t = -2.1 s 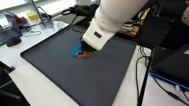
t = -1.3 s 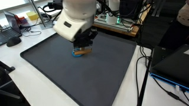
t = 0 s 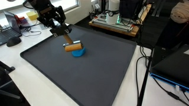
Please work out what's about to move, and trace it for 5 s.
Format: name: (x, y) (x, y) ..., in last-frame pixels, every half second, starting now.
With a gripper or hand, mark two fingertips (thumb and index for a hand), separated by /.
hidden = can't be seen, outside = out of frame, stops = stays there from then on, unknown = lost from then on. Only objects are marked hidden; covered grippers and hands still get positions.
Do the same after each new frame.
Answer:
wooden hand roller: (72, 44) (73, 43) (73, 43) (69, 43) (67, 41) (70, 41) (71, 42) (69, 42) (71, 41) (69, 41) (66, 43)
white VR controller: hidden hidden hidden hidden hidden hidden hidden hidden hidden (154, 1) (147, 6)
human hand: outside outside outside outside outside outside outside outside outside (151, 0)/(152, 4) (146, 5)/(147, 9)
gripper: (59, 32)/(65, 30) (61, 32)/(66, 30) (63, 32)/(66, 30) (61, 31)/(63, 29) (62, 29)/(63, 28) (65, 27)/(65, 27) (65, 28)/(65, 29) (64, 28)/(63, 30) (66, 27)/(64, 30) (63, 29)/(60, 32) (59, 31)/(55, 34)

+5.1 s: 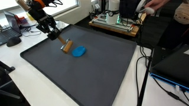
wooden hand roller: (65, 44) (65, 45) (64, 47) (58, 44) (52, 41) (46, 38) (47, 36) (53, 33) (63, 30) (71, 28) (79, 31)
white VR controller: (144, 8) (140, 10) (136, 13) hidden hidden hidden hidden hidden hidden hidden hidden
human hand: (145, 7)/(145, 11) (140, 9)/(141, 14) (136, 12)/(138, 16) outside outside outside outside outside outside outside outside
gripper: (58, 32)/(55, 36) (56, 36)/(53, 40) (56, 36)/(53, 40) (52, 35)/(49, 38) (44, 28)/(40, 31) (37, 22)/(34, 25) (35, 18)/(33, 20) (43, 15)/(43, 17) (57, 12)/(59, 13) (67, 10)/(70, 11) (78, 15)/(81, 16)

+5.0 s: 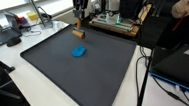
wooden hand roller: (79, 31) (80, 32) (80, 34) (78, 38) (76, 42) (76, 45) (78, 46) (78, 47) (79, 49) stops
white VR controller: hidden hidden hidden hidden hidden hidden hidden (185, 1) (180, 2) (177, 4) (174, 7)
human hand: outside outside outside outside outside outside outside (182, 0)/(175, 4) (178, 1)/(171, 6) (177, 3)/(168, 9) (174, 6)/(164, 12)
gripper: (78, 15)/(81, 16) (80, 18)/(84, 18) (80, 19)/(84, 19) (77, 22)/(82, 23) (74, 27)/(79, 28) (73, 30)/(78, 32) (75, 33)/(80, 34) (75, 33)/(80, 35) (75, 36)/(80, 37) stops

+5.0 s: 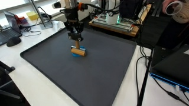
wooden hand roller: (78, 49) (78, 50) (77, 50) (76, 51) (76, 52) (75, 54) (73, 56) (71, 55) (68, 46) (65, 39) (59, 39)
white VR controller: (174, 7) (173, 9) (172, 10) (171, 11) (171, 12) hidden hidden hidden hidden hidden hidden
human hand: (174, 6)/(164, 12) (173, 8)/(163, 14) (172, 9)/(162, 15) (172, 10)/(162, 16) (171, 11)/(162, 17) outside outside outside outside outside outside
gripper: (74, 37)/(79, 38) (73, 37)/(78, 38) (72, 38)/(77, 38) (71, 39)/(76, 39) (71, 40)/(76, 40) (70, 42)/(75, 42) (68, 44)/(73, 44) (64, 42)/(69, 42) (58, 30)/(62, 31) (57, 21)/(61, 22) (51, 20)/(52, 21)

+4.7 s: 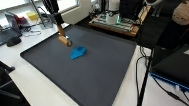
wooden hand roller: (64, 38) (57, 39) (56, 39) (60, 40) (63, 40) (63, 44) (64, 47) (64, 47) (61, 45) (60, 42) (62, 39)
gripper: (55, 20)/(58, 20) (47, 20)/(47, 21) (46, 20)/(46, 20) (54, 24)/(53, 26) (57, 26)/(55, 29) (55, 31)/(52, 35) (56, 35)/(53, 39) (56, 36)/(53, 40) (53, 35)/(50, 39) (49, 26)/(46, 31) (53, 22)/(50, 27)

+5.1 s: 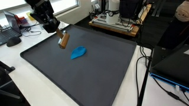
wooden hand roller: (63, 38) (68, 39) (73, 38) (75, 39) (76, 40) (79, 42) (81, 45) (79, 44) (81, 43) (81, 45) (80, 46)
gripper: (55, 23)/(52, 27) (64, 24)/(61, 28) (74, 22)/(71, 26) (82, 21)/(79, 25) (83, 22)/(80, 26) (92, 28)/(90, 33) (94, 34)/(91, 39) (91, 37)/(88, 41) (93, 38)/(90, 43) (94, 40)/(90, 45) (91, 39)/(87, 44)

